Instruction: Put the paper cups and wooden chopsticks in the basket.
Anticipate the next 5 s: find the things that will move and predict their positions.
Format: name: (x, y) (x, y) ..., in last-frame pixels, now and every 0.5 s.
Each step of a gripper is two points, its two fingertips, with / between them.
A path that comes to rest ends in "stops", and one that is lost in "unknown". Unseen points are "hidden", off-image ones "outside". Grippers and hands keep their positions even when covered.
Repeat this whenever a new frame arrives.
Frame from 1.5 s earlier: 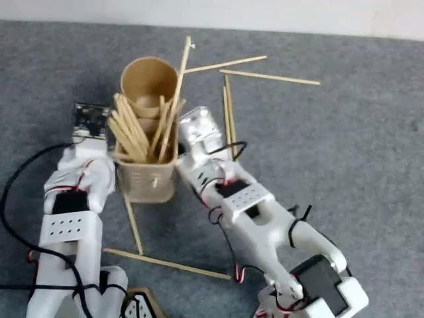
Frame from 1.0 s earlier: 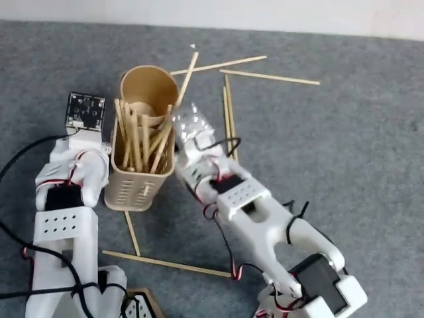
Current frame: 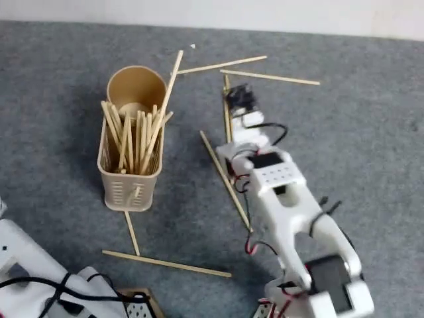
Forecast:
wooden chopstick: (229, 135) (231, 129) (234, 122) (235, 117) (236, 118) (253, 111) (185, 83) (132, 70) (139, 112) (147, 155) (148, 164)
wooden chopstick: (232, 121) (235, 121) (238, 121) (247, 121) (246, 123) (256, 111) (189, 83) (137, 69) (143, 108) (150, 148) (152, 156)
left gripper: outside outside outside (34, 209)/(46, 205) (34, 209)/(46, 205) (34, 209)/(46, 205) (39, 207)/(52, 203) (42, 205)/(55, 201) (36, 200)/(49, 196) (31, 196)/(44, 192) (53, 174)/(68, 171)
right gripper: (227, 147)/(243, 140) (231, 143)/(247, 137) (236, 138)/(251, 134) (240, 133)/(255, 130) (238, 133)/(252, 131) (251, 118)/(259, 117) (187, 109)/(197, 107) (143, 101)/(156, 97) (183, 91)/(203, 83) (223, 81)/(249, 70) (245, 122)/(268, 114)

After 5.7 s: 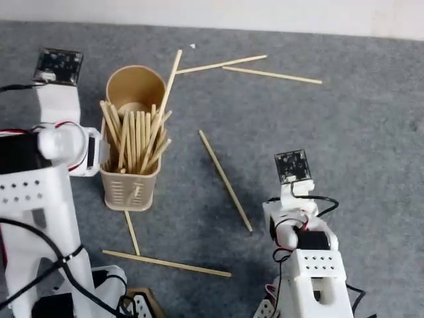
beige plastic basket: (131, 152) (140, 140) (158, 129) (171, 134) (164, 136) (161, 138) stops
brown paper cup: (136, 96) (149, 84) (169, 72) (185, 77) (170, 78) (162, 79) (165, 80) stops
wooden chopstick: (148, 164) (153, 150) (172, 134) (187, 139) (176, 139) (171, 140) (176, 140) stops
wooden chopstick: (152, 156) (156, 142) (174, 127) (188, 133) (177, 132) (171, 132) (176, 133) stops
wooden chopstick: (125, 201) (122, 194) (121, 192) (121, 192) (121, 192) (121, 192) (121, 192) (121, 192) (121, 192) (102, 175) (106, 79)
left gripper: (93, 136)/(111, 137) (116, 123)/(126, 124) (138, 106)/(145, 108) (153, 105)/(161, 106) (142, 108)/(150, 109) (113, 107)/(125, 108) (58, 103)/(81, 103) (73, 182)/(93, 186) (100, 189)/(119, 187) (94, 164)/(103, 163) (100, 66)/(107, 65)

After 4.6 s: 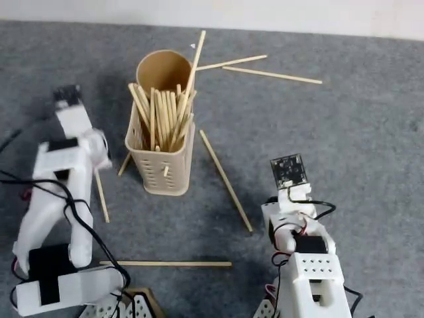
beige plastic basket: (161, 138) (161, 138) (161, 138) (161, 138) (165, 138) (175, 138) (174, 136) (170, 134) (166, 133) stops
brown paper cup: (165, 80) (165, 80) (165, 80) (165, 80) (171, 80) (185, 80) (183, 78) (178, 76) (174, 74) stops
wooden chopstick: (176, 140) (176, 140) (176, 140) (176, 140) (180, 141) (192, 142) (190, 140) (184, 137) (180, 135) stops
wooden chopstick: (176, 133) (176, 133) (176, 133) (176, 133) (180, 134) (192, 137) (190, 135) (184, 131) (180, 129) stops
wooden chopstick: (97, 171) (108, 56) (169, 54) (165, 87) (155, 127) (167, 127) (166, 125) (161, 123) (158, 121) stops
wooden chopstick: (141, 134) (141, 134) (141, 134) hidden (141, 133) (141, 133) (119, 112) (91, 87) (86, 65) (172, 58) (208, 56)
left gripper: (91, 158)/(97, 156) (102, 43)/(110, 42) (166, 35)/(175, 36) (138, 54)/(155, 56) (98, 81)/(123, 84) (126, 135)/(142, 142) (111, 126)/(123, 132) (85, 102)/(94, 104) (80, 81)/(88, 81) (161, 74)/(170, 78) (180, 91)/(192, 95)

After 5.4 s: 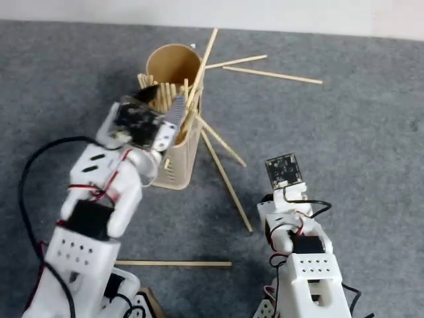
wooden chopstick: (212, 133) (212, 133) (212, 133) (212, 133) (212, 133) (213, 133) (219, 127) (214, 133) (222, 120) (234, 111) (237, 127)
left gripper: (158, 85)/(181, 95) (50, 84)/(85, 94) (70, 156)/(93, 151) (69, 161)/(89, 156) (69, 166)/(86, 161) (68, 170)/(83, 165) stops
right gripper: (267, 195)/(282, 192) (268, 201)/(284, 197) (230, 191)/(245, 183) (228, 178)/(242, 170) (226, 164)/(239, 156) (215, 145)/(229, 138) (215, 154)/(229, 147) (245, 154)/(260, 147) (223, 147)/(237, 140) (234, 140)/(250, 133) (231, 169)/(247, 159)

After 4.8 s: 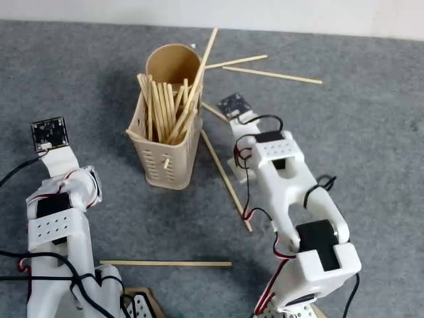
wooden chopstick: (226, 181) (228, 180) (231, 178) (255, 154) (262, 144) (261, 145) (261, 148) (260, 149) (260, 149) (260, 149) (270, 146)
wooden chopstick: (237, 127) (237, 127) (237, 127) (237, 115) (238, 109) (237, 107) (253, 108) (266, 132) (268, 145) (267, 141) (272, 144)
right gripper: (233, 167)/(250, 156) (227, 172)/(242, 162) (223, 174)/(237, 164) (242, 140)/(256, 131) (246, 122)/(260, 113) (248, 126)/(258, 119) (269, 135)/(277, 129) (282, 160)/(291, 154) (282, 174)/(295, 166) (270, 172)/(285, 161) (281, 163)/(288, 158)

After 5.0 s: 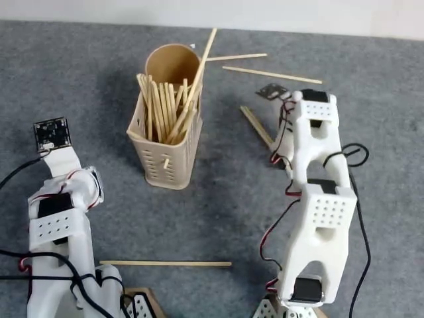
wooden chopstick: (270, 146) (274, 72) (206, 75) (152, 81) (154, 97) (156, 112) (157, 121) stops
wooden chopstick: (272, 144) (278, 72) (211, 75) (157, 81) (159, 96) (161, 111) (162, 121) stops
wooden chopstick: (166, 264) (166, 264) (166, 264) (166, 264) (166, 264) (166, 264) (166, 263) (166, 262) (166, 261) (166, 260) (168, 253)
left gripper: (71, 170)/(86, 165) (71, 170)/(86, 165) (71, 170)/(86, 165) (70, 169)/(85, 165) (64, 168)/(79, 163) (59, 168)/(74, 162) (56, 167)/(70, 161) stops
right gripper: (281, 163)/(288, 158) (274, 79)/(283, 77) (204, 95)/(216, 92) (152, 120)/(165, 115) (171, 178)/(181, 170) (190, 236)/(196, 224) (205, 268)/(209, 255) (213, 262)/(219, 250) (221, 256)/(228, 245) (219, 259)/(225, 248) (212, 263)/(215, 253)

